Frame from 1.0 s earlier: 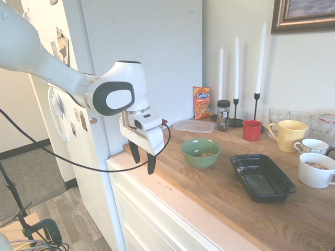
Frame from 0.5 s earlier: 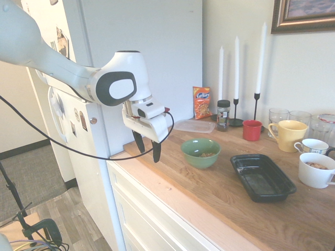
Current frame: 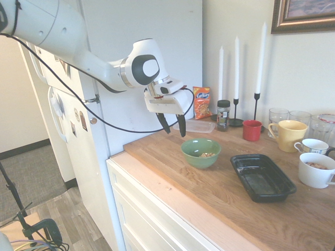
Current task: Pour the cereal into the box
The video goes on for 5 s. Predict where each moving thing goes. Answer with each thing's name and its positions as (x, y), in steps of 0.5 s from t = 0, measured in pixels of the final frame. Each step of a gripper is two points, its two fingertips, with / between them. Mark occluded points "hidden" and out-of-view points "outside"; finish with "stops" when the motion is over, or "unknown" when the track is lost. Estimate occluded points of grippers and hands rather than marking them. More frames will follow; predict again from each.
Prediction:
green bowl: (201, 153) (201, 153) (201, 153) (201, 153) (203, 154) (205, 156) (207, 154) (212, 144) (228, 140) (244, 144) (246, 146)
cereal: (205, 157) (205, 157) (205, 157) (205, 157) (207, 158) (208, 159) (208, 158) (212, 149) (227, 145) (242, 148) (245, 152)
gripper: (186, 133)/(172, 131) (197, 140)/(184, 140) (203, 153)/(191, 153) (205, 154)/(193, 154) (200, 156)/(195, 156) (198, 158)/(196, 158) (197, 156)/(194, 156) (200, 139)/(198, 139) (214, 132)/(211, 131) (232, 134)/(229, 132) (234, 132)/(232, 129)

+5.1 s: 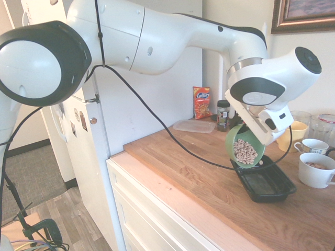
green bowl: (245, 146) (245, 145) (245, 143) (244, 143) (248, 147) (234, 145) (216, 141) (198, 138) (197, 146) stops
cereal: (245, 152) (253, 169) (256, 177) (258, 180) stops
gripper: (234, 132)/(232, 129) (236, 130)/(235, 127) (238, 127)/(237, 124) (238, 128)/(236, 125) (239, 133)/(238, 130) (228, 128)/(226, 126) (203, 130)/(201, 129) (189, 138)/(187, 138) (189, 148)/(188, 148) (190, 148)/(188, 149) (191, 145)/(186, 145)

